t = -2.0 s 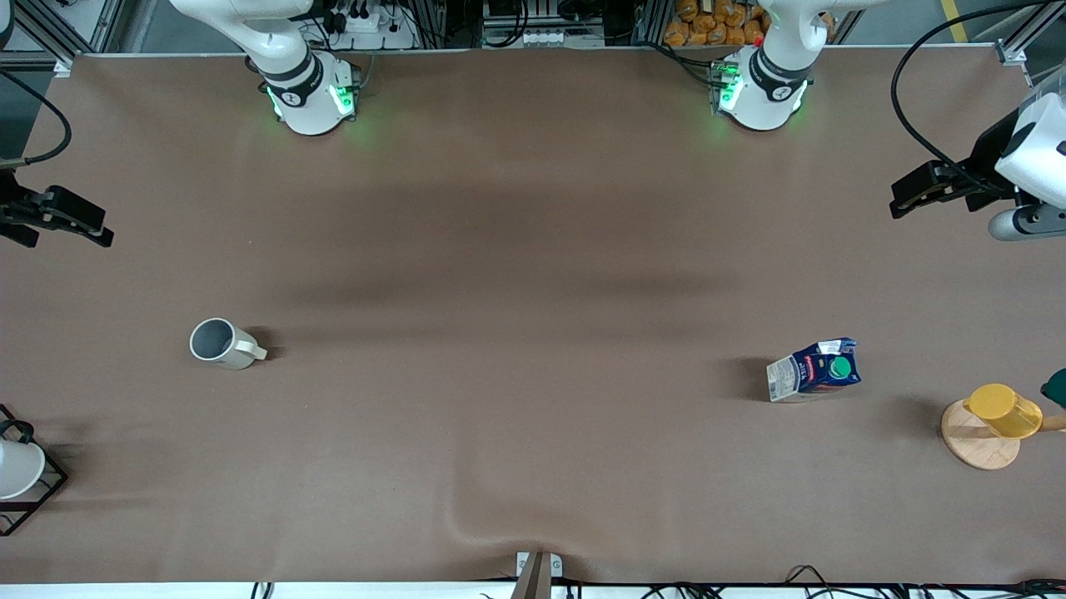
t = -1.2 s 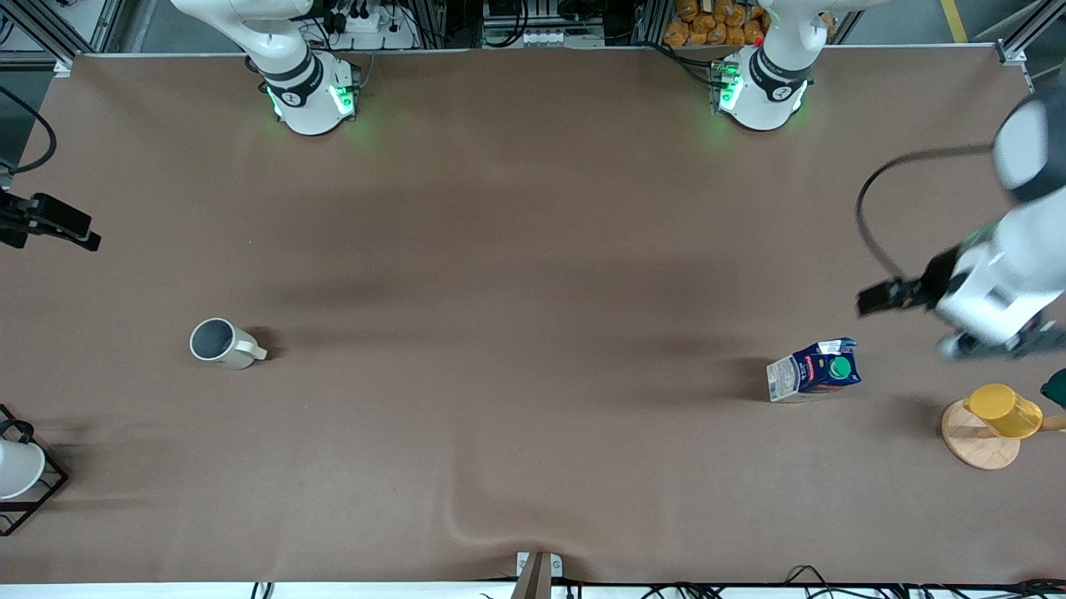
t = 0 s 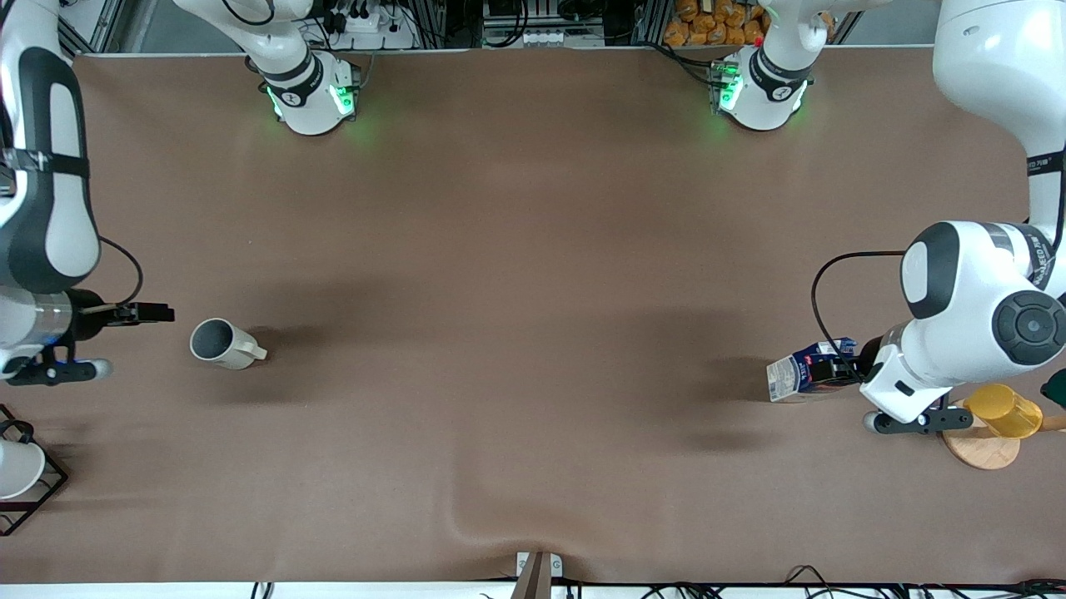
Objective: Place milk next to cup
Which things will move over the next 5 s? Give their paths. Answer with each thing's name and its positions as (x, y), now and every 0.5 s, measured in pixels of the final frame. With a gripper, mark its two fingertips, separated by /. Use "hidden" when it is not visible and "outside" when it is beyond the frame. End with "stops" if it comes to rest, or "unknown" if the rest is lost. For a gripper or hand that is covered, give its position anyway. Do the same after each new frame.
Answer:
grey cup: (225, 344) (225, 345) (227, 348) (238, 349) (307, 349) (425, 343) (473, 344) (515, 346) (528, 346) stops
blue and white milk carton: (813, 369) (813, 370) (811, 373) (806, 376) (799, 354) (799, 331) (801, 312) (802, 294) (790, 285) (771, 280) (752, 276)
robot's left gripper: (818, 377)/(871, 373) (810, 374)/(862, 370) (814, 373)/(845, 370) (813, 374)/(835, 372) (806, 351)/(830, 351) (808, 326)/(834, 327) (825, 292)/(853, 293) (815, 280)/(843, 281) (807, 278)/(834, 278) (786, 273)/(813, 272) (762, 267)/(788, 266)
robot's right gripper: (119, 320)/(169, 315) (137, 347)/(183, 338) (176, 354)/(201, 349) (207, 349)/(208, 349) (276, 342)/(278, 342) (402, 327)/(404, 328) (492, 326)/(493, 327) (514, 326)/(516, 327) (444, 318)/(474, 343) (269, 327)/(319, 352) (147, 336)/(204, 347)

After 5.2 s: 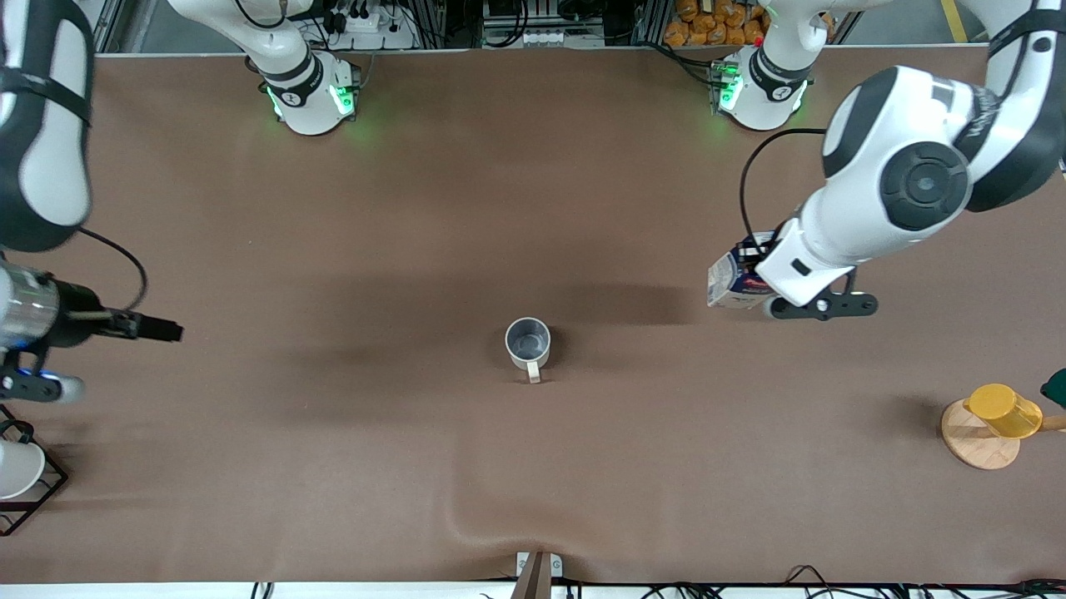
blue and white milk carton: (746, 275) (721, 266) (702, 260) (673, 254) (624, 249) (574, 257) (547, 271) (541, 280) stops
robot's left gripper: (749, 265)/(775, 264) (718, 255)/(743, 254) (703, 249)/(729, 248) (677, 241)/(702, 239) (615, 231)/(639, 230) (559, 236)/(582, 237) (535, 260)/(558, 260) (526, 269)/(547, 269) (522, 275)/(547, 276) (506, 271)/(556, 271) (552, 256)/(611, 250)
robot's right gripper: (119, 325)/(177, 333) (81, 293)/(140, 298) (67, 279)/(129, 283) (57, 264)/(121, 269) (51, 244)/(115, 248) (41, 239)/(107, 241) (15, 238)/(85, 241) (1, 232)/(71, 238) (3, 230)/(74, 236) (6, 229)/(76, 234) (16, 226)/(84, 231)

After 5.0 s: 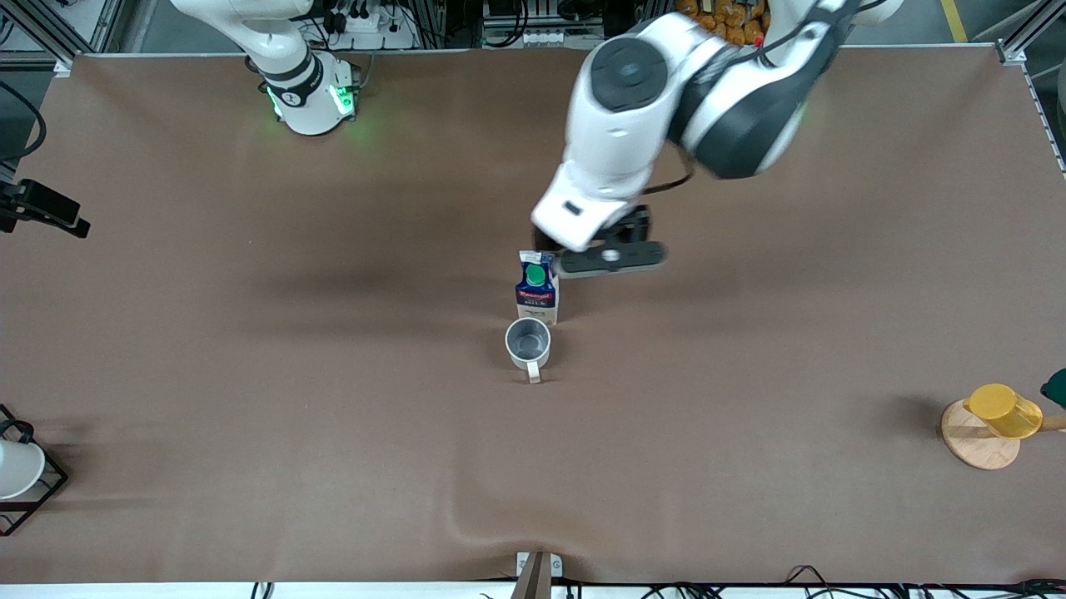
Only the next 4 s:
robot's left gripper: (552, 256)/(611, 250) (670, 270)/(733, 256) (754, 290)/(815, 267) (818, 288)/(881, 267) (859, 272)/(925, 253) (896, 226)/(969, 216) (922, 194)/(994, 187) (944, 190)/(1016, 182) (938, 190)/(1008, 183)
robot's right gripper: (16, 226)/(84, 231) (15, 225)/(83, 230) (16, 224)/(83, 229) (24, 223)/(86, 227) (27, 223)/(88, 226) (34, 224)/(97, 227) stops

